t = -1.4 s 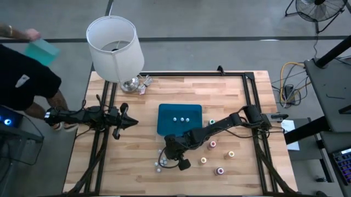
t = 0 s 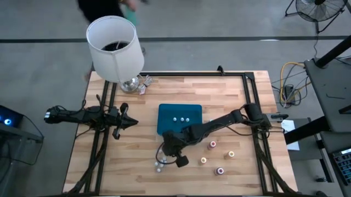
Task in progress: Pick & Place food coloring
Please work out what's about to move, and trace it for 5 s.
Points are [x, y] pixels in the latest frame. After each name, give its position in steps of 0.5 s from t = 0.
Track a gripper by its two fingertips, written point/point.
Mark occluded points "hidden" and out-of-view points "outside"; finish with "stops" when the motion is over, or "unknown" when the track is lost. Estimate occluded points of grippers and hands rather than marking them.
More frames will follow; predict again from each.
small white-capped food coloring bottle: hidden hidden hidden [167, 128] [168, 125] [170, 122] stops
translucent turquoise box: [131, 18] [178, 12] [226, 7] [255, 4] hidden hidden hidden hidden hidden hidden hidden
robot's right gripper: [166, 155]/[166, 155] [165, 143]/[165, 143] [163, 133]/[163, 133] [166, 121]/[166, 121] [168, 121]/[168, 121] [172, 122]/[172, 122] [169, 119]/[169, 119] [170, 119]/[170, 119] stops

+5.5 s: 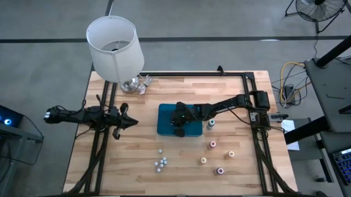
robot's right gripper: [170, 122]/[170, 121] [170, 123]/[170, 119] [165, 120]/[166, 116] [163, 147]/[162, 142] [166, 162]/[164, 157] [161, 155]/[160, 149] stops

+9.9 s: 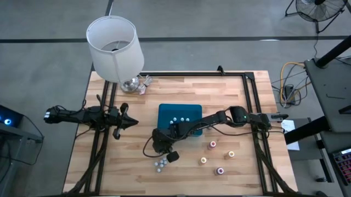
small white-capped food coloring bottle: hidden hidden hidden [165, 131] [173, 128] [180, 125] [178, 122] stops
robot's right gripper: [159, 152]/[158, 151] [158, 150]/[158, 149] [157, 140]/[156, 138] [163, 131]/[163, 130] [177, 126]/[177, 124] [180, 126]/[180, 125] [177, 122]/[177, 121] stops

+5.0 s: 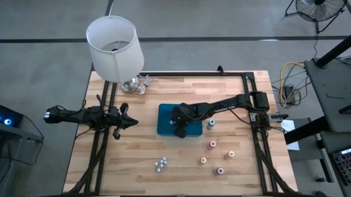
robot's right gripper: [175, 123]/[175, 122] [175, 123]/[175, 121] [175, 123]/[175, 122] [175, 124]/[176, 121] [175, 124]/[176, 120] [178, 127]/[179, 123] [175, 147]/[173, 142] [167, 158]/[165, 153] stops

